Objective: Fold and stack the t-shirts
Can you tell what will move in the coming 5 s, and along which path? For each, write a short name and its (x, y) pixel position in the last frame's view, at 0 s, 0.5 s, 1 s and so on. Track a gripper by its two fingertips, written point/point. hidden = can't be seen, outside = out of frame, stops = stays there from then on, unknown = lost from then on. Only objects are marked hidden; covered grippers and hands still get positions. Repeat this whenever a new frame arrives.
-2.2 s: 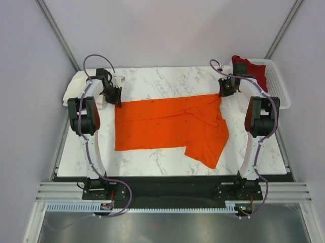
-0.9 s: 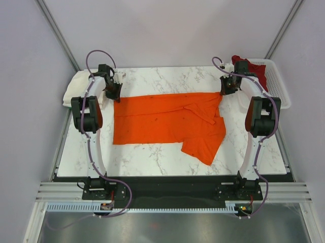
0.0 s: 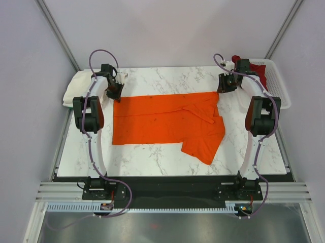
robot's left gripper: (120, 102)/(120, 102) (120, 102)/(120, 102) (120, 102)/(120, 102) (120, 102)/(120, 102) (122, 98)/(123, 98) (126, 107)/(127, 107) (126, 112)/(127, 113) (126, 112)/(127, 112) (126, 111)/(127, 111) (125, 108)/(126, 109) (119, 102)/(120, 102)
robot's right gripper: (218, 92)/(221, 91) (217, 96)/(217, 96) (219, 95)/(219, 95) (221, 95)/(221, 95) (218, 86)/(222, 85) (195, 103)/(197, 101) (193, 105)/(196, 103) (192, 106)/(192, 106) (189, 112)/(189, 112) (191, 113)/(193, 112) (205, 104)/(207, 103)

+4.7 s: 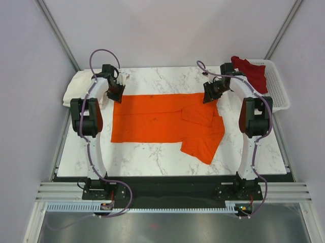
orange t-shirt: (172, 121) (172, 117) (172, 113) (172, 111) stops
robot's left gripper: (120, 102)/(121, 103) (119, 100)/(120, 100) (120, 91)/(121, 91) (117, 104)/(120, 106) (116, 119)/(120, 121) (110, 122)/(115, 123) (109, 125)/(114, 126) (110, 131)/(115, 131) (113, 129)/(115, 129) (115, 129)/(117, 129) (114, 126)/(114, 126)
robot's right gripper: (203, 103)/(205, 102) (206, 101)/(208, 100) (206, 95)/(209, 93) (210, 112)/(213, 108) (211, 151)/(211, 145) (207, 155)/(207, 149) (207, 153)/(207, 152) (207, 151)/(207, 151) (207, 151)/(207, 151) (207, 151)/(207, 151) (207, 132)/(207, 132)

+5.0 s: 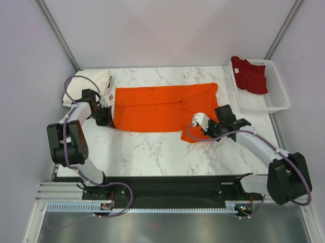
orange t-shirt: (171, 110) (169, 107) (167, 103) (168, 101) (168, 99) (168, 99) (167, 100) (164, 104) (160, 107) stops
robot's left gripper: (114, 127)/(114, 127) (113, 122)/(113, 122) (113, 113)/(113, 113) (112, 91)/(116, 91) (115, 97)/(119, 97) (121, 106)/(124, 106) (121, 110)/(124, 110) (123, 142)/(126, 143) (120, 132)/(123, 135) (122, 127)/(125, 129) (125, 129)/(127, 132)
robot's right gripper: (207, 136)/(207, 136) (211, 106)/(211, 106) (211, 98)/(211, 98) (205, 71)/(208, 68) (204, 87)/(207, 85) (203, 98)/(205, 96) (200, 101)/(203, 99) (192, 91)/(194, 90) (188, 84)/(192, 82) (190, 91)/(194, 89) (185, 95)/(189, 94)

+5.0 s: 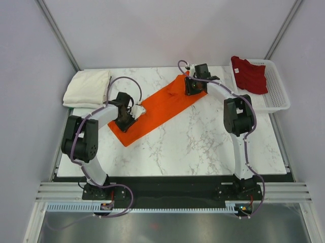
orange t-shirt: (158, 109) (159, 112) (161, 116) (165, 119) (169, 119) (170, 118) (170, 118) (170, 118) (170, 118) (170, 118) (171, 113)
robot's left gripper: (125, 129)/(127, 132) (138, 139)/(139, 142) (152, 151)/(152, 154) (166, 156)/(166, 159) (172, 154)/(173, 158) (145, 115)/(150, 117) (138, 159)/(146, 156) (144, 159)/(149, 156) (149, 162)/(153, 159) (152, 162)/(152, 161) (155, 153)/(155, 153)
robot's right gripper: (185, 94)/(189, 93) (178, 93)/(183, 92) (170, 90)/(177, 88) (169, 90)/(176, 88) (179, 88)/(186, 87) (185, 105)/(191, 105) (183, 152)/(189, 155) (186, 161)/(192, 164) (183, 163)/(189, 165) (183, 165)/(185, 165) (188, 157)/(188, 157)

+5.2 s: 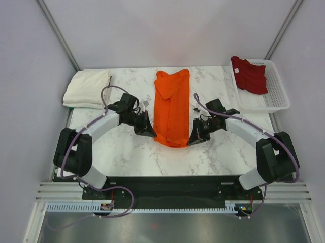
orange t-shirt: (172, 108) (171, 103) (171, 101) (171, 101) (171, 101) (172, 105) (173, 110) (174, 107) (174, 101) stops
robot's left gripper: (156, 136)/(156, 136) (157, 108)/(157, 108) (148, 97)/(157, 95) (147, 129)/(155, 125) (152, 130)/(155, 128) (155, 129)/(155, 129) (153, 128)/(153, 128) (158, 98)/(158, 98) (149, 93)/(156, 92) (152, 105)/(158, 103) (166, 104)/(166, 104)
robot's right gripper: (188, 145)/(188, 145) (185, 115)/(185, 115) (187, 111)/(192, 112) (187, 128)/(192, 131) (184, 129)/(188, 131) (186, 130)/(186, 130) (192, 133)/(192, 133) (191, 101)/(191, 101) (187, 90)/(191, 91) (183, 105)/(187, 106) (182, 104)/(187, 105)

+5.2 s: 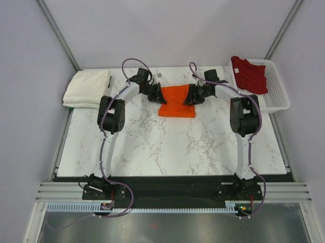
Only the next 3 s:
orange t-shirt: (177, 101) (146, 95) (123, 86) (112, 78) (98, 77) (95, 80) (94, 82)
robot's left gripper: (165, 103)/(165, 103) (128, 82)/(128, 82) (118, 77)/(118, 77) (104, 68)/(104, 68) (82, 67)/(82, 67) (79, 76)/(79, 76) (70, 77)/(71, 77)
robot's right gripper: (184, 104)/(189, 104) (199, 100)/(204, 99) (199, 102)/(205, 101) (199, 105)/(205, 104) (198, 104)/(204, 104) (195, 105)/(201, 104) (195, 107)/(201, 106)

